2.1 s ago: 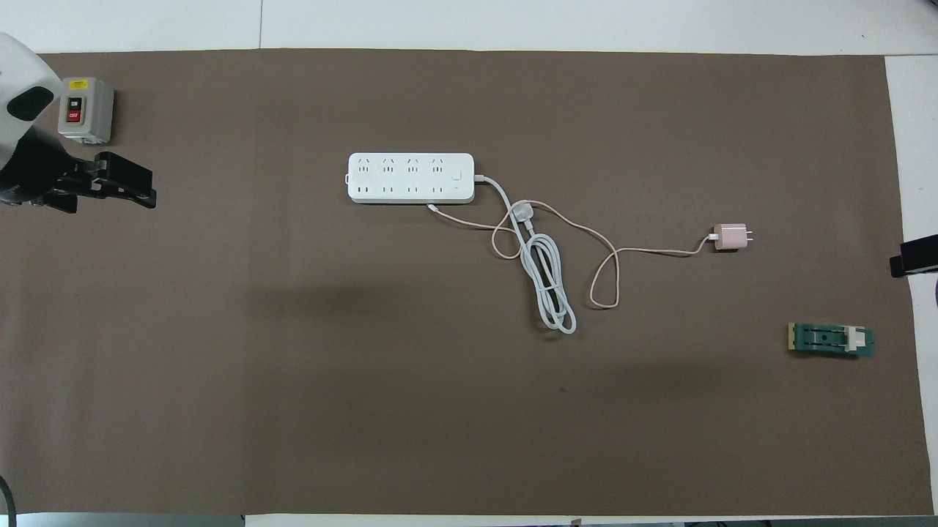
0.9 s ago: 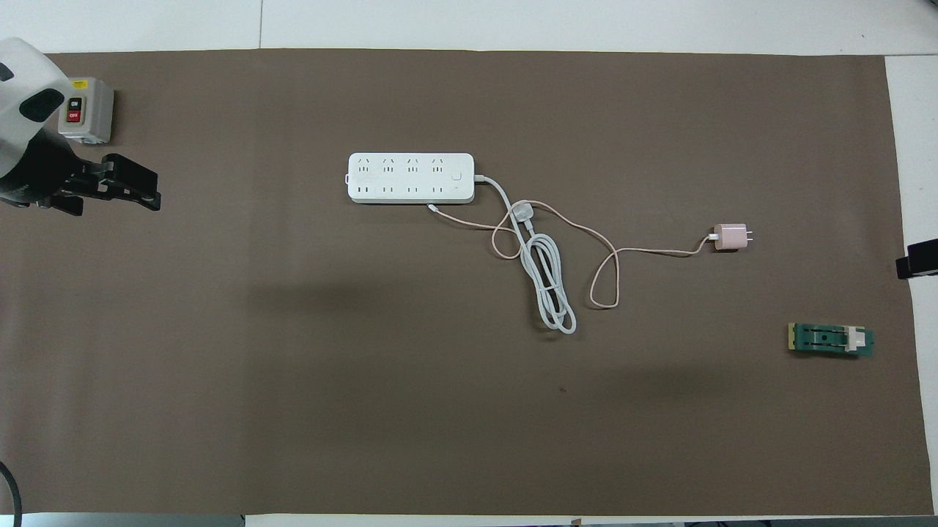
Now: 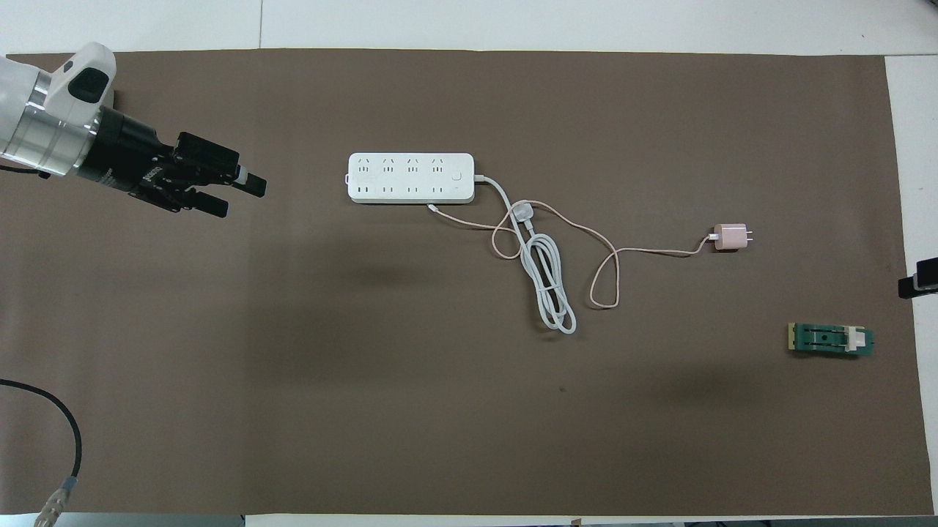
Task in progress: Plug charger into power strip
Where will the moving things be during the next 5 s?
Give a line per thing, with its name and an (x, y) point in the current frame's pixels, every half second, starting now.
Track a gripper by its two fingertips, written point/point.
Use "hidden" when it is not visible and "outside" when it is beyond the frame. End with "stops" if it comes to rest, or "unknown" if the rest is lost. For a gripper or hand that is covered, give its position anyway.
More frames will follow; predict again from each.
pink charger with cable: (730, 237) (730, 237) (730, 237) (730, 237) (730, 237) (731, 242) (731, 247) (712, 225) (662, 199) (590, 183) (505, 167)
robot's left gripper: (260, 188)/(225, 208) (311, 163)/(312, 193) (338, 170)/(346, 193) (376, 167)/(387, 188) (400, 163)/(406, 184) (393, 159)/(399, 180) (393, 160)/(399, 181) (393, 160)/(399, 181) (385, 156)/(391, 177) (381, 155)/(388, 176) (375, 153)/(382, 174)
robot's right gripper: outside/(906, 289) (886, 312)/(841, 267) (801, 287)/(784, 234) (754, 272)/(747, 220) (736, 271)/(730, 221) (735, 268)/(730, 219) (729, 264)/(726, 237) (715, 235)/(711, 207) (672, 211)/(667, 181) (600, 202)/(593, 171) (506, 182)/(504, 149)

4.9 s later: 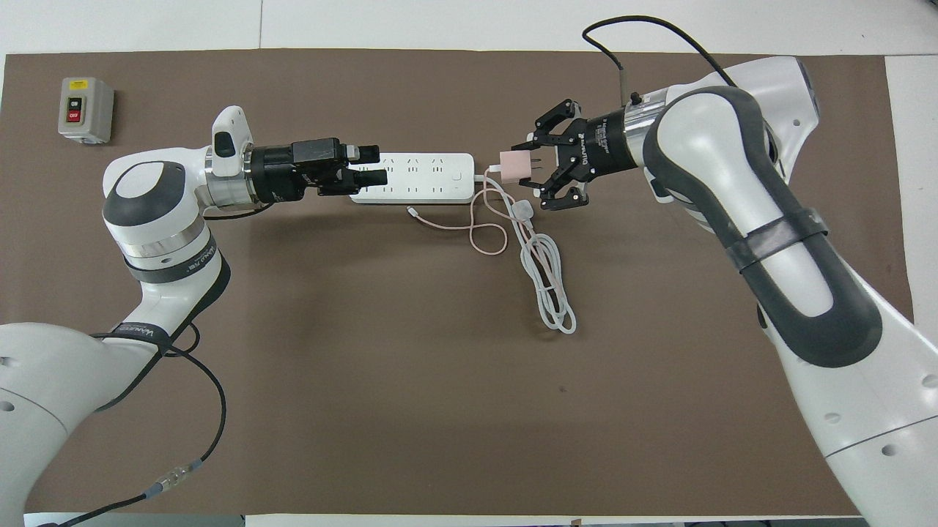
pink charger with cable: (514, 165) (429, 176) (417, 175) (413, 171) (412, 170) (411, 170) (408, 169) (383, 164) (343, 158) (255, 156) (196, 157)
robot's left gripper: (376, 152)/(383, 173) (370, 156)/(375, 177) (376, 162)/(382, 182) (383, 165)/(393, 186) (390, 161)/(404, 182) (392, 159)/(407, 180) (414, 167)/(422, 180) (417, 170)/(422, 177) (355, 159)/(358, 166) (264, 167)/(260, 175) (207, 162)/(195, 170)
robot's right gripper: (518, 183)/(515, 151) (432, 193)/(429, 159) (415, 192)/(414, 159) (417, 188)/(417, 155) (416, 187)/(416, 154) (416, 187)/(415, 154) (411, 188)/(411, 155) (409, 188)/(409, 155) (419, 192)/(420, 132) (478, 167)/(481, 106) (552, 179)/(541, 115)

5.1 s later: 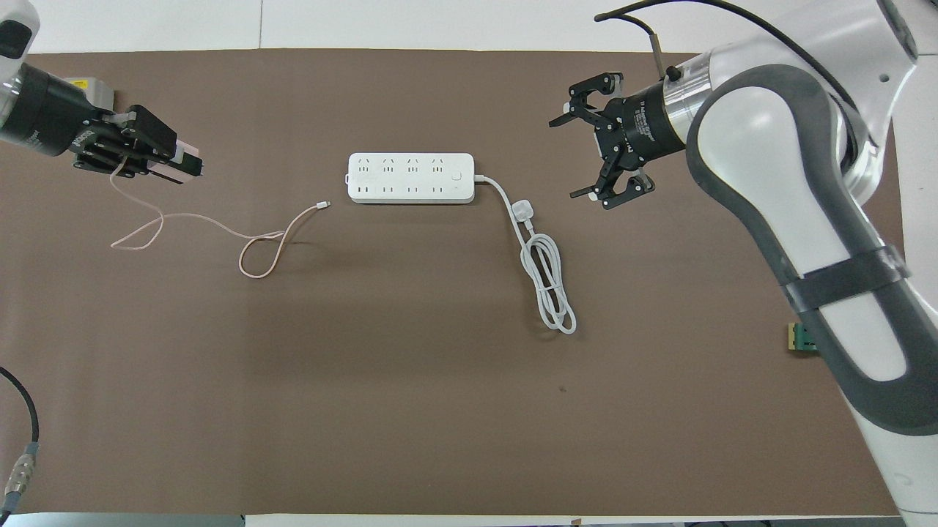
pink charger with cable: (183, 158) (157, 158) (152, 161) (204, 152) (274, 138) (314, 151) (352, 173) hidden hidden hidden hidden
robot's left gripper: (195, 168)/(182, 174) (153, 161)/(134, 168) (179, 162)/(159, 175) (241, 142)/(227, 161) (285, 129)/(282, 149) (318, 145)/(318, 164) (359, 167)/(359, 184) (368, 180)/(369, 197) (354, 175)/(355, 192) (359, 178)/(360, 194) (362, 179)/(363, 196)
robot's right gripper: (575, 190)/(556, 126) (674, 215)/(633, 162) (754, 219)/(693, 197) (861, 227)/(786, 235) (890, 267)/(812, 276) (903, 264)/(824, 272) (912, 262)/(831, 270) stops

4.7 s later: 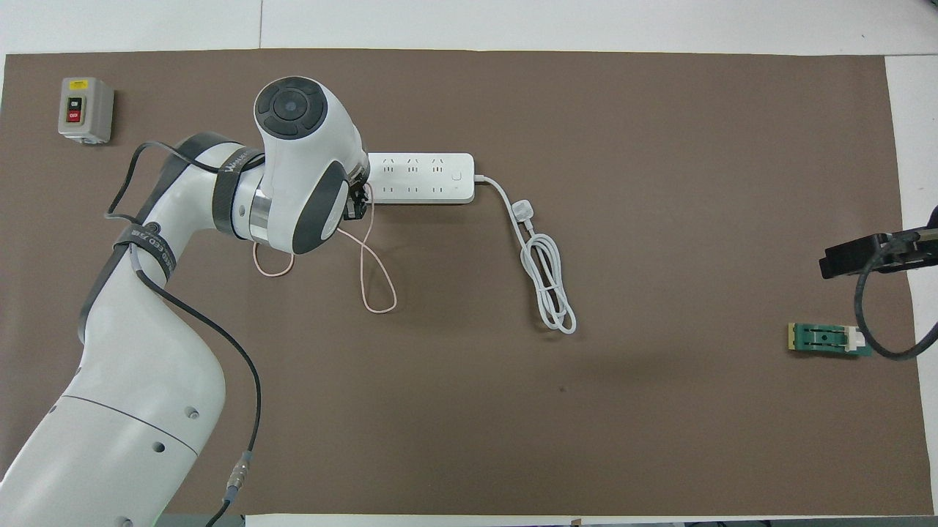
robot's left gripper: (360, 179)/(361, 195) (365, 180)/(366, 197) (366, 181)/(367, 198) (364, 179)/(365, 196) (366, 179)/(367, 196) (366, 179)/(367, 195) (367, 179)/(367, 195) (367, 179)/(367, 196) (366, 159)/(367, 208) stops

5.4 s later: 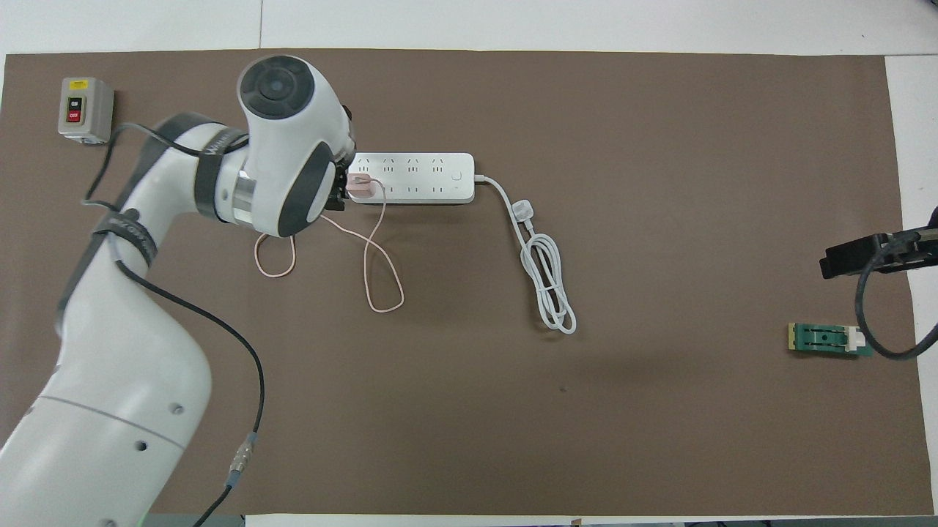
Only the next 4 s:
robot's left gripper: (351, 145)/(349, 196) (305, 125)/(297, 184) (224, 117)/(185, 169) (117, 146)/(51, 183) (70, 165)/outside (115, 203)/(34, 227) (111, 228)/(28, 244) (108, 220)/(27, 224) (109, 217)/(29, 223)
robot's right gripper: (909, 259)/(828, 267) (921, 260)/(840, 267) (920, 260)/(839, 267) outside/(857, 252) outside/(865, 253) stops

